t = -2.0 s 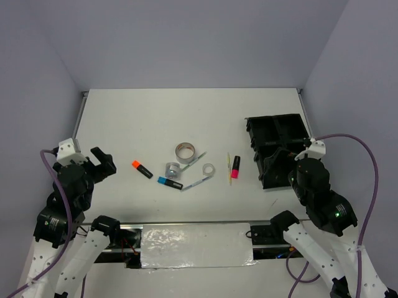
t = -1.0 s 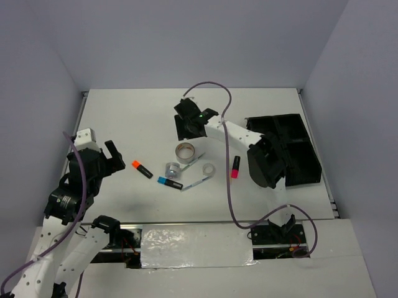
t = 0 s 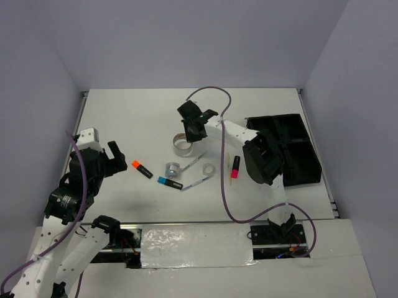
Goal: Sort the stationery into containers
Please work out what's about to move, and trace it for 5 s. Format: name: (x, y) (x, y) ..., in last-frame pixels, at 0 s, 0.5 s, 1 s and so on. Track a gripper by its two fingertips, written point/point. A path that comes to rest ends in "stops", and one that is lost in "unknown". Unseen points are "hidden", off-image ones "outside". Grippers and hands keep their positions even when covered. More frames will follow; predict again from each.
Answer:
large grey tape roll: (182, 145) (268, 108) (289, 114) (290, 119) (291, 126) (291, 130) stops
robot's left gripper: (99, 160)/(123, 155) (101, 160)/(124, 155) (104, 159)/(127, 154) (107, 158)/(130, 155) stops
robot's right gripper: (193, 140)/(193, 140) (279, 111)/(279, 111) (303, 118)/(303, 118) (300, 124)/(300, 124) (296, 121)/(306, 130) (232, 115)/(243, 116) (192, 168)/(202, 164) (199, 170)/(207, 167) (200, 168)/(207, 166) (202, 167)/(205, 166) (202, 166)/(202, 166)

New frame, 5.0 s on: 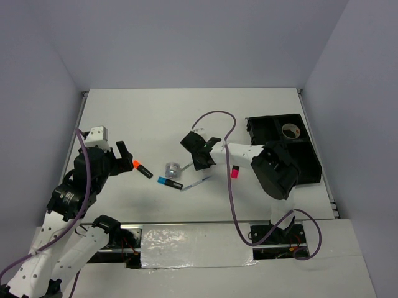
small clear tape roll: hidden hidden hidden (293, 123) (292, 128) hidden hidden hidden (290, 132) (290, 132) hidden
pink-capped black highlighter: (236, 167) (236, 167) (236, 167) (236, 167) (236, 167) (236, 167) (236, 167) (236, 167) (236, 167) (236, 166) (252, 133)
robot's right gripper: (202, 166)/(202, 166) (209, 154)/(209, 154) (287, 106)/(287, 106) (290, 119)/(290, 119) (290, 124)/(290, 124) (286, 122)/(292, 126) (230, 121)/(246, 123) (230, 157)/(242, 157) (232, 164)/(243, 165) (233, 166)/(239, 166) (251, 129)/(257, 130)

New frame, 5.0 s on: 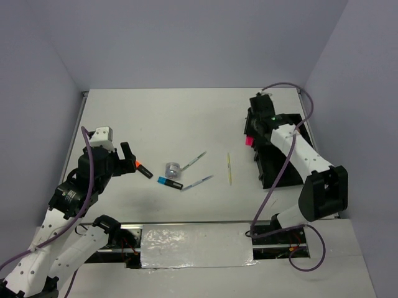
pink-capped black highlighter: (251, 133) (263, 125) hidden (265, 134) (265, 134) (265, 134) (265, 134) (265, 134) hidden (266, 134) (268, 134)
blue-capped black highlighter: (170, 183) (170, 183) (170, 183) (170, 183) hidden hidden hidden (171, 181) (223, 127) (265, 125) (256, 133)
robot's left gripper: (111, 159)/(134, 156) (111, 159)/(134, 156) (107, 160)/(131, 156) (96, 163)/(120, 157) (97, 163)/(121, 157) (98, 163)/(122, 157) (99, 163)/(123, 157) (99, 163)/(123, 157) (98, 163)/(122, 157) (98, 163)/(122, 157) (101, 162)/(124, 155)
robot's right gripper: (248, 131)/(254, 133) (261, 122)/(269, 123) (223, 127)/(234, 125) (165, 180)/(171, 170) (165, 186)/(170, 176) (167, 188)/(172, 179) (165, 193)/(168, 187) (156, 201)/(159, 195) (229, 124)/(235, 124) (268, 121)/(273, 123) (249, 119)/(262, 122)

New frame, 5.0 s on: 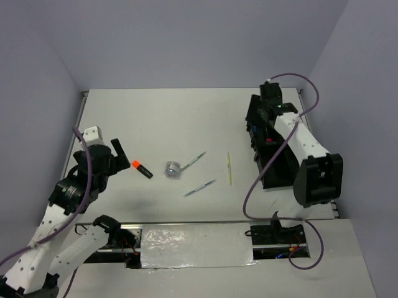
orange-capped black highlighter: (142, 169) (142, 169) (142, 169) (160, 173) (177, 177) (180, 176) hidden hidden hidden hidden hidden
robot's left gripper: (101, 162)/(124, 155) (124, 173)/(141, 163) (137, 165)/(140, 162) (155, 164)/(161, 161) (174, 169)/(179, 166) (164, 168)/(182, 161) (115, 157)/(138, 152) (107, 169)/(131, 166) (141, 158)/(164, 158) (162, 162)/(180, 162) (160, 168)/(178, 168)
robot's right gripper: (248, 119)/(262, 122) (220, 156)/(234, 154) (219, 167)/(231, 163) (188, 187)/(201, 177) (172, 180)/(185, 173) (179, 173)/(181, 172) (262, 128)/(265, 130) (261, 121)/(272, 125) (242, 123)/(257, 126) (228, 150)/(244, 150) (226, 152)/(241, 151)

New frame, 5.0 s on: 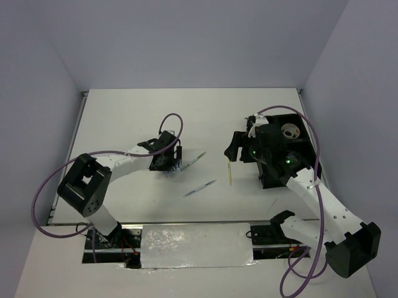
small clear plastic jar: (170, 169) (167, 169) (180, 174) (185, 185) hidden hidden hidden (302, 147) (300, 154) (298, 156) hidden
robot's left gripper: (160, 168)/(178, 168) (160, 170)/(173, 170) (178, 169)/(187, 179) (187, 180)/(192, 196) (187, 179)/(192, 195) (185, 162)/(197, 181) (152, 163)/(173, 171) (145, 167)/(166, 176) (146, 168)/(167, 177) (146, 168)/(167, 178) (135, 167)/(158, 173)
robot's right gripper: (225, 152)/(241, 151) (217, 154)/(234, 153) (195, 163)/(211, 162) (179, 178)/(197, 174) (180, 190)/(192, 185) (201, 164)/(215, 163) (293, 135)/(305, 145) (298, 146)/(309, 156) (297, 149)/(308, 159) (294, 150)/(305, 161) (276, 129)/(295, 140)

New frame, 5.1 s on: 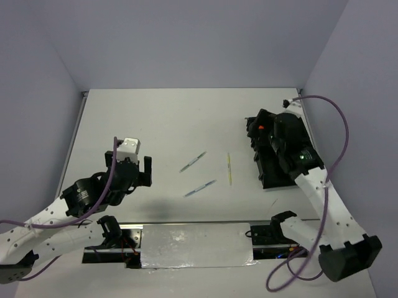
thin yellow pen: (229, 169) (229, 169) (229, 169) (250, 162) (279, 152) (279, 160) (272, 165) stops
robot's left gripper: (126, 164)/(150, 168) (118, 163)/(143, 164) (121, 163)/(146, 166) (120, 163)/(144, 165) (120, 163)/(145, 165) (121, 164)/(146, 166) (123, 164)/(148, 167) (123, 164)/(147, 167) (112, 163)/(137, 164) stops
robot's right gripper: (252, 126)/(273, 133) (221, 159)/(236, 160) (224, 164)/(231, 165) (228, 165)/(228, 165) (282, 148)/(282, 148) (282, 155)/(282, 155) (272, 158)/(278, 161) (238, 144)/(259, 149) (185, 168)/(206, 175) (188, 182)/(203, 188) (201, 188)/(201, 188)

